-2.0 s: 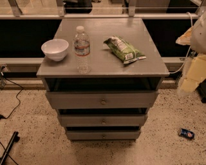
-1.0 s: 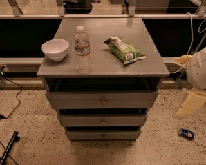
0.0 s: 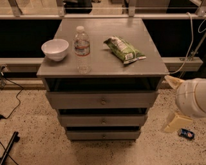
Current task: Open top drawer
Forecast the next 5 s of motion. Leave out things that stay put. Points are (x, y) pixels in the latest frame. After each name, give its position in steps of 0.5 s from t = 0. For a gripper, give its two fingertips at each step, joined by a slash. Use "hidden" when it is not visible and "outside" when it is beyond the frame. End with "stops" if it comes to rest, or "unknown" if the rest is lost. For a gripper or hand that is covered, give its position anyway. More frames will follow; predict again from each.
robot gripper with yellow fingers: (165, 77)/(164, 131) (162, 78)/(160, 130) (156, 86)/(155, 136) (148, 90)/(148, 137) (136, 90)/(142, 132) (133, 91)/(141, 133) (130, 92)/(141, 133) (130, 90)/(141, 129) (131, 88)/(141, 126) (133, 87)/(140, 123) (135, 85)/(139, 119)

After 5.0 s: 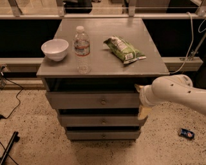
robot gripper with yellow fingers: (135, 85)/(139, 119) (134, 86)/(138, 118) (134, 87)/(136, 116) (134, 89)/(136, 116) (134, 91)/(136, 120) (133, 95)/(136, 124) (131, 100)/(136, 128) (130, 92)/(136, 126) (130, 90)/(136, 124) (130, 90)/(135, 122) (130, 89)/(133, 118)

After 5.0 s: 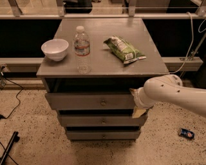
grey top drawer: (102, 95) (102, 96) (102, 98) (102, 100) stops
robot gripper with yellow fingers: (130, 89)/(133, 118) (130, 90)/(133, 116) (131, 95)/(134, 118) (132, 101)/(136, 125) (134, 105)/(137, 132) (133, 103)/(136, 131) (131, 100)/(136, 128) (130, 99)/(134, 125) (129, 99)/(133, 124) stops

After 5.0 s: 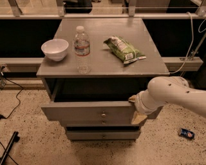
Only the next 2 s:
grey top drawer: (102, 101) (102, 104) (102, 107) (102, 111) (102, 111)
robot gripper with yellow fingers: (129, 100)/(132, 124) (129, 106)/(134, 131) (129, 112)/(135, 139) (132, 116)/(138, 142) (135, 110)/(142, 140)

